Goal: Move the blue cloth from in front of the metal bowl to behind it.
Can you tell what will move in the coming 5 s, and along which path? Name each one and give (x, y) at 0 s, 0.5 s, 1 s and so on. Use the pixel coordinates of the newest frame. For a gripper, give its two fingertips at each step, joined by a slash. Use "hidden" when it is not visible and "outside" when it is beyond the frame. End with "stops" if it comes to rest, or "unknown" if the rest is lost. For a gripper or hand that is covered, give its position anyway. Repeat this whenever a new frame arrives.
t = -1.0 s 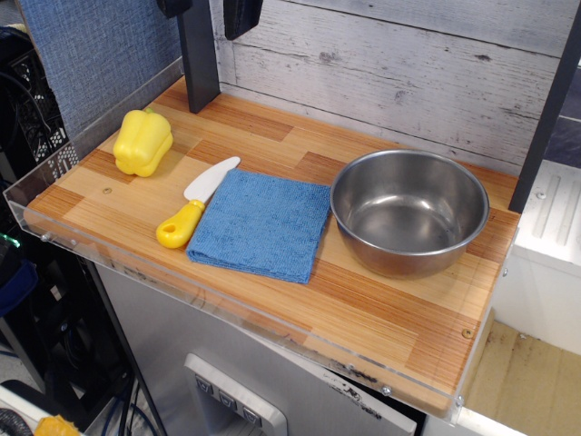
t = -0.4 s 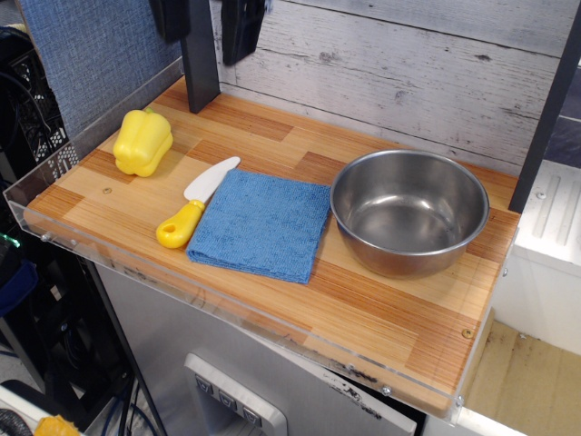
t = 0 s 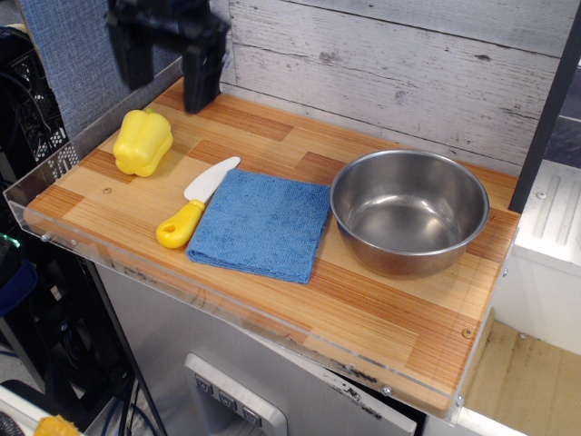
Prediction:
blue folded cloth: (261, 224) (261, 224) (261, 224) (261, 224) (261, 224) (263, 220) (267, 212) (277, 172) (287, 155) (297, 160) (311, 166)
black robot gripper: (136, 87)/(194, 112) (160, 140)/(212, 164) (205, 192)/(256, 218) (203, 207)/(251, 236) (203, 226)/(245, 258) (208, 219)/(246, 252) (212, 208)/(249, 240) (223, 172)/(261, 197) (233, 157)/(272, 180) (241, 131)/(281, 156) (249, 89)/(292, 113)

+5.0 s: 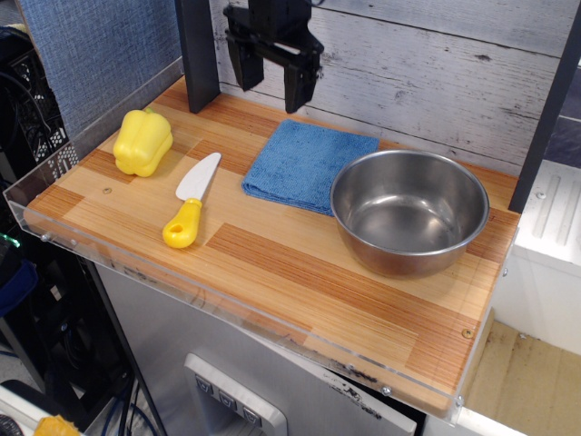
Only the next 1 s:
black robot gripper: (249, 89)/(292, 113) (235, 53)/(286, 73) (212, 16)/(269, 38)

